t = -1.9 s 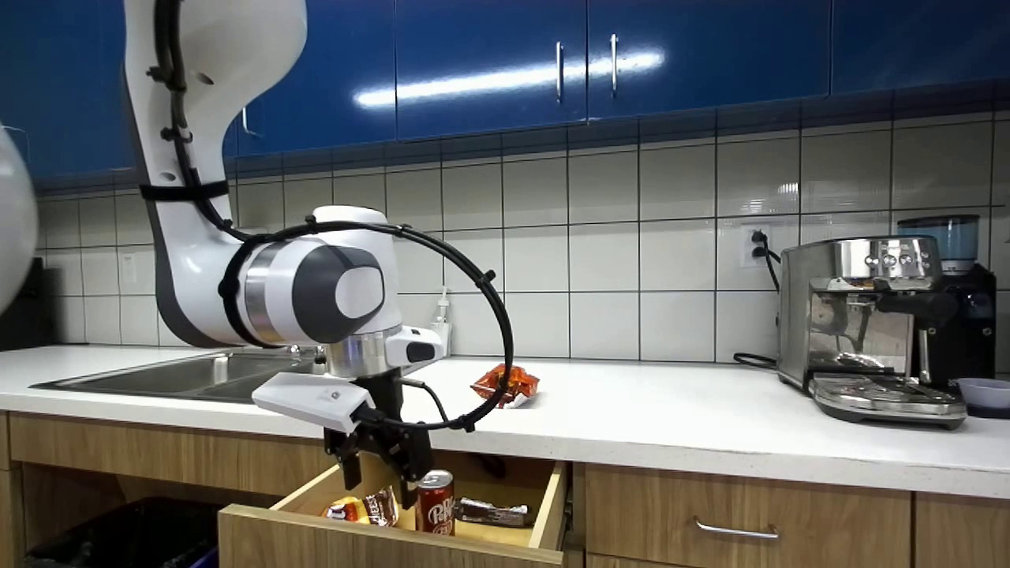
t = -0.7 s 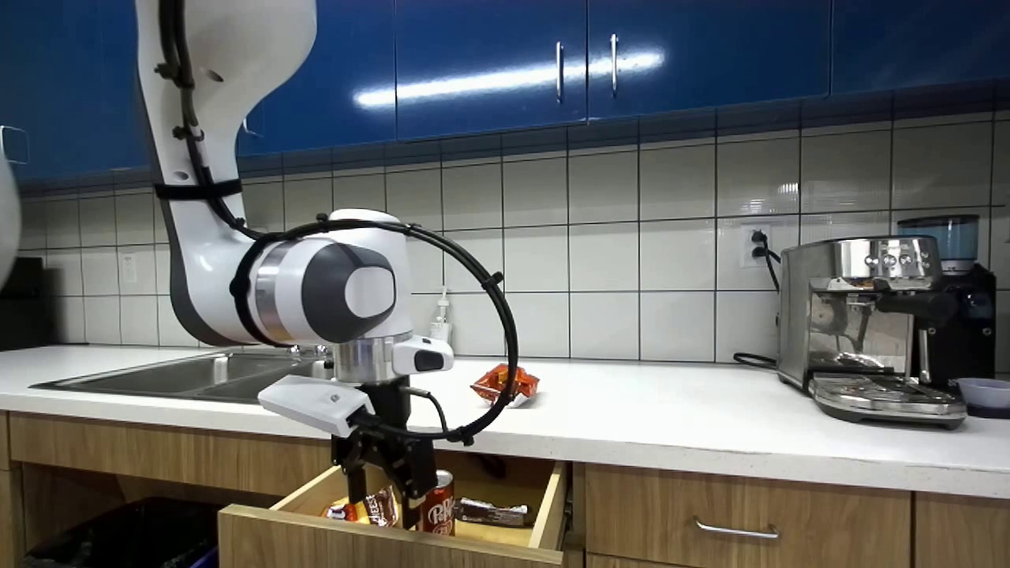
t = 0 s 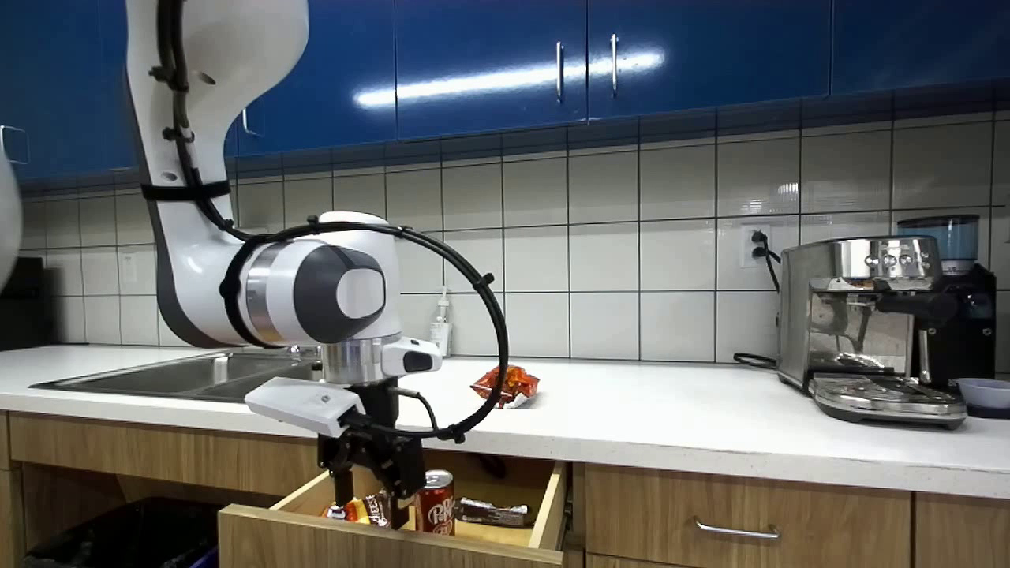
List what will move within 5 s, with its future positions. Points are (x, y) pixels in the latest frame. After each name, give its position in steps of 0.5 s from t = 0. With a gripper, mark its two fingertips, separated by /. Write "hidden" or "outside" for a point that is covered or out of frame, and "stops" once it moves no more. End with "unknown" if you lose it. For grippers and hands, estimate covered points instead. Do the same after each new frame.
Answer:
gripper: (399, 522)/(345, 504) (391, 531)/(332, 514) (387, 531)/(328, 514) (387, 530)/(328, 513) (385, 525)/(326, 509) (375, 526)/(313, 511) (367, 533)/(301, 517) (365, 535)/(298, 520) (348, 555)/(277, 538) (356, 563)/(283, 549) (367, 560)/(298, 548)

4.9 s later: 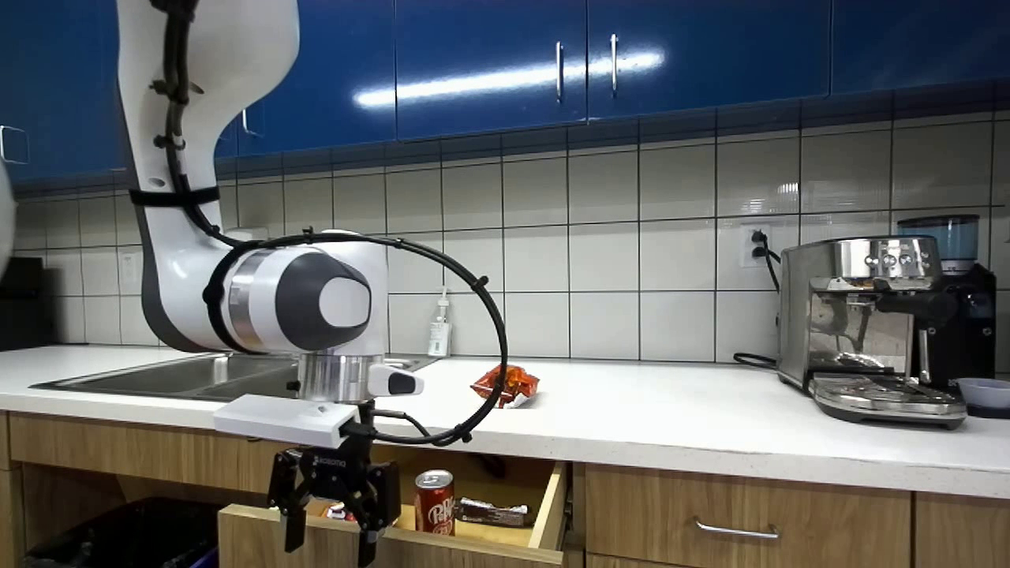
wooden drawer with metal handle: (417, 527) (418, 526) (420, 525) (421, 524) (422, 524) (423, 524) (423, 523) (427, 521) (433, 518) (440, 515) (444, 512)
red Dr Pepper can: (436, 506) (437, 504) (439, 502) (440, 500) (441, 500) (441, 499) (442, 498) (446, 495) (452, 487) (458, 479) (461, 474)
colorful snack packet: (361, 510) (364, 507) (367, 505) (369, 503) (370, 503) (370, 502) (372, 501) (377, 498) (389, 490) (401, 483) hidden
dark wrapped candy bar: (492, 513) (493, 511) (495, 509) (496, 508) (496, 507) (497, 507) (498, 506) (500, 500) (506, 492) (510, 486) hidden
gripper: (364, 561)/(295, 549) (373, 559)/(309, 546) (386, 556)/(324, 542) (399, 552)/(338, 536) (410, 551)/(349, 535) (431, 547)/(365, 538) (439, 546)/(372, 539) (448, 541)/(381, 536) (461, 524)/(398, 521) (470, 510)/(411, 508) (476, 503)/(418, 500)

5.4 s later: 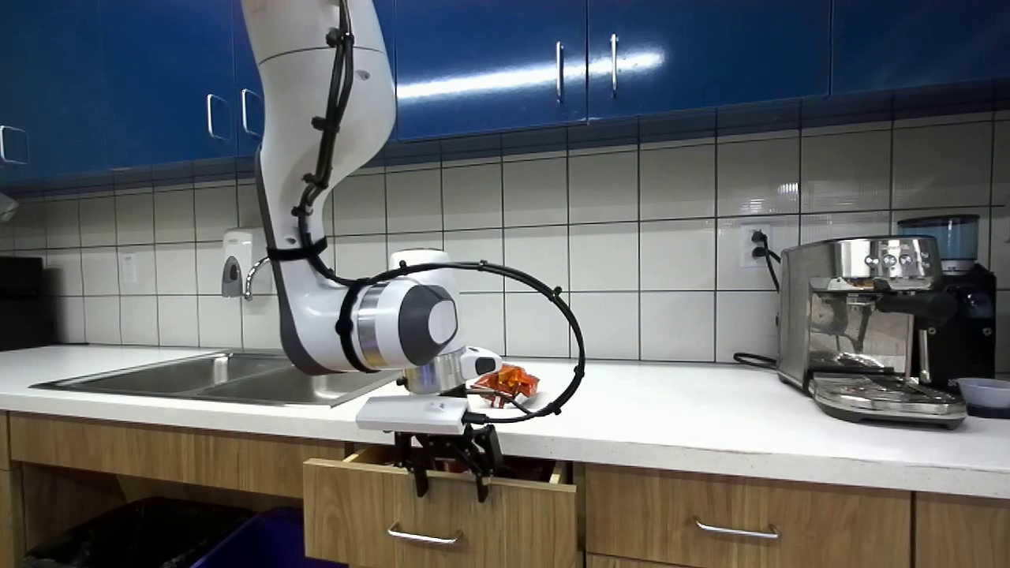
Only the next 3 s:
gripper: (481, 497)/(424, 495) (492, 487)/(437, 485) (499, 480)/(445, 479) (491, 482)/(437, 481) (473, 482)/(417, 478) (468, 464)/(412, 459) (462, 447)/(406, 440)

